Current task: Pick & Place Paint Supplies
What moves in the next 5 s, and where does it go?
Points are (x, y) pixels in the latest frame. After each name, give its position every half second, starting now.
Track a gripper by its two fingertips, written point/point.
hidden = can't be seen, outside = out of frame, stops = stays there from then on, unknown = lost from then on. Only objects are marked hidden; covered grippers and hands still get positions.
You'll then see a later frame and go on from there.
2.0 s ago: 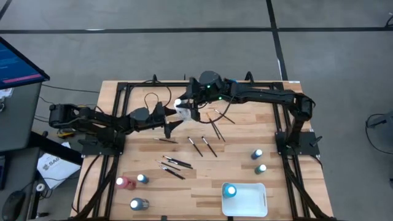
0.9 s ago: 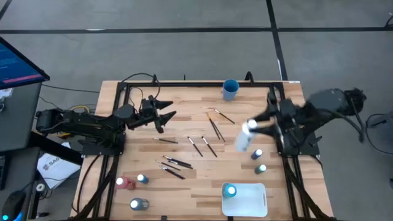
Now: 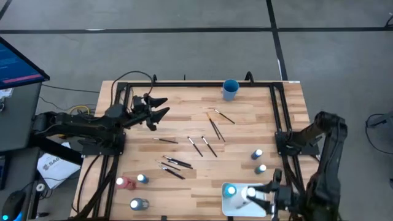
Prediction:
white paint bottle: (241, 198) (235, 208) (233, 206) (232, 205) (231, 205) (231, 204) (230, 204) (230, 205) stops
robot's left gripper: (168, 99)/(169, 108) (165, 103)/(165, 112) (165, 103)/(165, 112) (165, 103)/(165, 112) (165, 103)/(165, 112) (165, 103)/(165, 112) (165, 103)/(165, 112) (165, 103)/(165, 113) (170, 121)/(169, 131) (160, 140)/(159, 151) (127, 171)/(124, 182)
robot's right gripper: (248, 196)/(249, 189) (239, 208)/(240, 201) (235, 206)/(236, 199) (233, 204)/(234, 197) (232, 203)/(233, 197) (230, 204)/(232, 198) (229, 204)/(231, 198) (227, 204)/(230, 196) (226, 212)/(230, 198) (231, 204)/(236, 190) (230, 197)/(236, 184)

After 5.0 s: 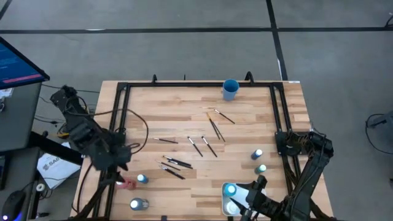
red paint bottle: (126, 183) (126, 183) (126, 183) (126, 183) (126, 183) (126, 183) (126, 184) (131, 180) (147, 169) (160, 161) (170, 155)
robot's left gripper: (127, 171)/(124, 182) (122, 175)/(119, 187) (125, 175)/(123, 188) (123, 176)/(122, 188) (125, 176)/(124, 188) (126, 177)/(126, 187) (124, 178)/(123, 187) (125, 174)/(124, 183) (139, 163)/(138, 173) (161, 156)/(160, 166) (172, 149)/(171, 159)
robot's right gripper: (230, 197)/(236, 184) (229, 195)/(235, 183) (228, 195)/(235, 182) (228, 195)/(234, 182) (227, 193)/(233, 181) (225, 190)/(232, 178) (224, 188)/(231, 176) (218, 178)/(226, 167) (211, 152)/(219, 142) (171, 148)/(175, 136) (169, 155)/(172, 142)

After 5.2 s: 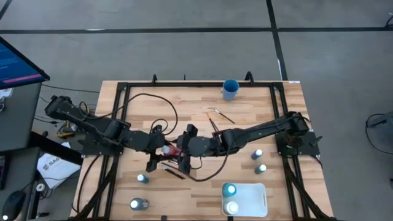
red paint bottle: (174, 152) (179, 153) (181, 154) (182, 153) (182, 153) (182, 153) (195, 154) (225, 164) (244, 185) (247, 201) (244, 203)
robot's left gripper: (174, 148)/(173, 158) (176, 148)/(175, 158) (178, 147)/(177, 157) (179, 145)/(179, 155) (180, 144)/(179, 155) (180, 143)/(179, 155) (176, 144)/(175, 157) (168, 132)/(167, 146) (167, 129)/(166, 143) (167, 128)/(167, 142) (167, 126)/(167, 140)
robot's right gripper: (169, 155)/(172, 142) (167, 153)/(171, 141) (168, 153)/(171, 140) (169, 153)/(171, 142) (169, 151)/(170, 145) (170, 150)/(171, 145) (179, 147)/(180, 142) (227, 152)/(230, 146) (243, 182)/(245, 177) (244, 196)/(247, 191) (240, 198)/(243, 193)

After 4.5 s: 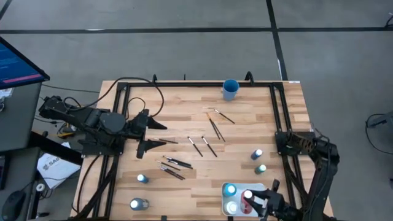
robot's left gripper: (167, 128)/(167, 142) (167, 126)/(167, 140) (167, 125)/(168, 139) (167, 125)/(168, 138) (167, 124)/(168, 138) (163, 118)/(164, 132) (159, 114)/(160, 127) (159, 114)/(160, 127) (159, 122)/(158, 135) (141, 162)/(136, 174) (124, 176)/(119, 189)
robot's right gripper: (244, 196)/(246, 191) (240, 198)/(243, 193) (238, 200)/(241, 195) (237, 201)/(240, 194) (239, 197)/(244, 187) (256, 193)/(256, 193) (253, 194)/(253, 194) (247, 200)/(247, 200) (248, 201)/(248, 201) (254, 191)/(255, 191) (246, 185)/(249, 182)

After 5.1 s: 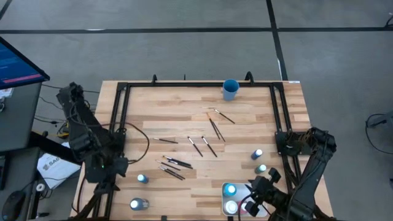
dark grey paint bottle: (139, 204) (139, 204) (139, 204) (139, 204) (139, 204) (142, 203) (142, 204) (146, 201) (146, 202) (154, 187) (162, 171)
robot's left gripper: (124, 177)/(119, 191) (128, 187)/(123, 201) (131, 192)/(126, 206) (131, 194)/(126, 208) (136, 193)/(131, 206) (139, 198)/(133, 212) (143, 196)/(138, 211) (148, 196)/(145, 210) (148, 199)/(145, 210) (150, 198)/(145, 209) (162, 174)/(158, 185)
robot's right gripper: (246, 185)/(248, 181) (246, 185)/(248, 181) (245, 184)/(248, 181) (245, 184)/(247, 181) (242, 181)/(245, 177) (242, 179)/(244, 176) (239, 176)/(241, 172) (238, 175)/(241, 172) (237, 176)/(240, 172) (217, 178)/(219, 174) (189, 165)/(190, 160)

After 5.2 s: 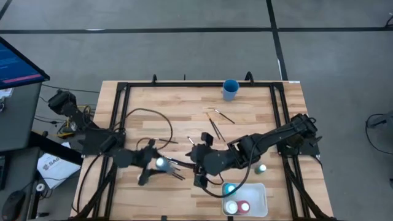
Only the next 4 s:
dark grey paint bottle: (166, 165) (172, 158) (175, 154) (175, 153) stops
robot's left gripper: (169, 161)/(167, 171) (175, 152)/(174, 161) (177, 149)/(176, 159) (179, 146)/(178, 156) stops
robot's right gripper: (184, 162)/(186, 155) (176, 156)/(177, 146) (172, 154)/(173, 143) (171, 151)/(172, 140) (169, 151)/(170, 140) (169, 148)/(169, 138) (169, 149)/(169, 139) (166, 150)/(167, 142) (166, 149)/(167, 144)

